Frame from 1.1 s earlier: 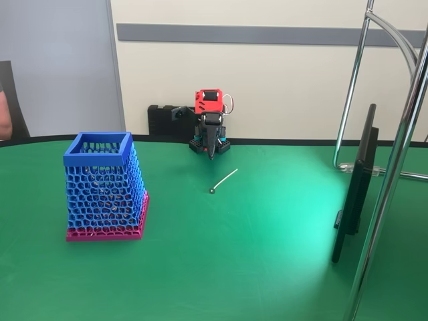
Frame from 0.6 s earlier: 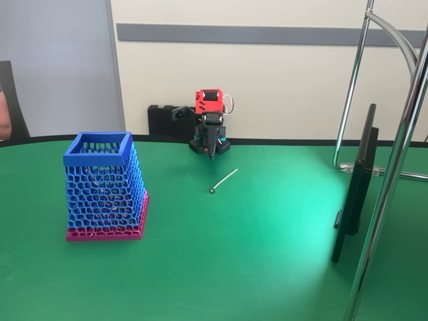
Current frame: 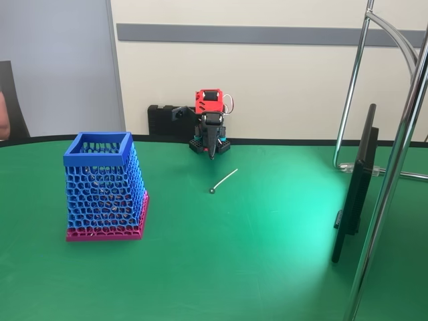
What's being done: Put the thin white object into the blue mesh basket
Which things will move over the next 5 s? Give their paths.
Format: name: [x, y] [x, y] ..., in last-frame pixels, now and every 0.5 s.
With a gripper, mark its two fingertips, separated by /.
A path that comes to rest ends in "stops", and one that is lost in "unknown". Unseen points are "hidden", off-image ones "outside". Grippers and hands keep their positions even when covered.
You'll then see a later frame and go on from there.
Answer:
gripper: [211, 160]/[211, 160] [211, 162]/[211, 162] [211, 165]/[211, 165] [208, 170]/[208, 170] [208, 175]/[209, 175] [214, 181]/[221, 182] [211, 184]/[218, 185] [208, 186]/[215, 187] [208, 189]/[215, 191] [208, 190]/[212, 191] [210, 191]/[210, 191]

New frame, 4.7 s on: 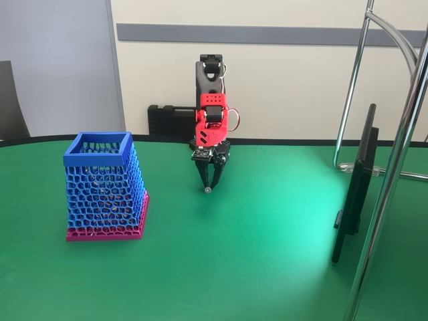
thin white stick with metal head: [215, 179] [219, 185] [181, 152] [137, 100] [114, 113] [113, 155] [110, 188] [108, 198] stops
gripper: [209, 190]/[209, 190] [210, 193]/[211, 193] [181, 150]/[182, 150] [134, 60]/[135, 60] [106, 73]/[107, 73] [120, 111]/[127, 111] [108, 102]/[113, 100] [163, 97]/[163, 97] [205, 138]/[205, 138] [213, 155]/[213, 155] [213, 160]/[213, 160]

